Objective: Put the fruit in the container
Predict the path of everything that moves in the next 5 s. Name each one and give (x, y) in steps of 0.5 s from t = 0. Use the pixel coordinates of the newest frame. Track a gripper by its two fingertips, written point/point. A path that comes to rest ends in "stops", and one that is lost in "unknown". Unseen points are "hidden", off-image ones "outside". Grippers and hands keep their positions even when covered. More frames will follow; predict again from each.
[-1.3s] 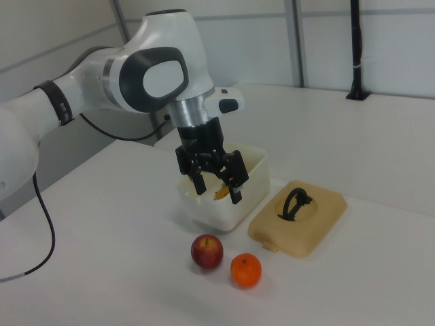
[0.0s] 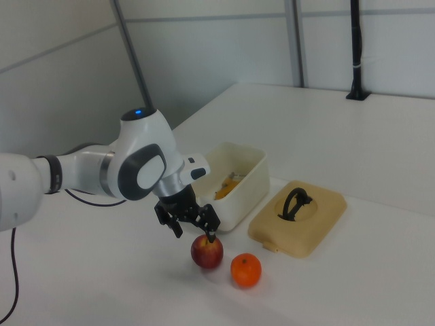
red apple: (207, 251) (204, 251) (204, 241) (206, 230) (213, 216) (221, 201) hidden hidden hidden hidden hidden
orange: (246, 270) (246, 270) (246, 270) (246, 270) (246, 270) (246, 270) (246, 270) (246, 270) (245, 259) (245, 246) (238, 223)
gripper: (213, 240)/(183, 236) (214, 251)/(184, 247) (213, 251)/(189, 249) (214, 223)/(190, 221) (218, 187)/(194, 184) (220, 182)/(195, 177) (218, 207)/(190, 202) (249, 248)/(220, 241) (254, 279)/(225, 272) (259, 275)/(235, 271) (255, 226)/(231, 220)

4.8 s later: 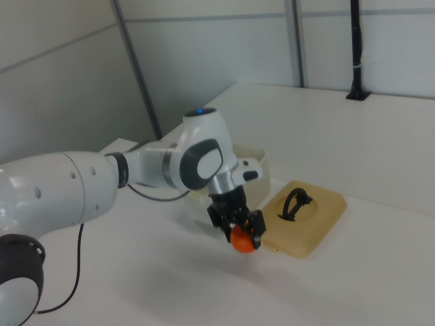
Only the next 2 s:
orange: (244, 238) (226, 198) (216, 178) (217, 183) (218, 189)
gripper: (258, 246)/(234, 240) (243, 191)/(222, 183) (228, 182)/(205, 173) (219, 199)/(191, 196) (227, 213)/(195, 205)

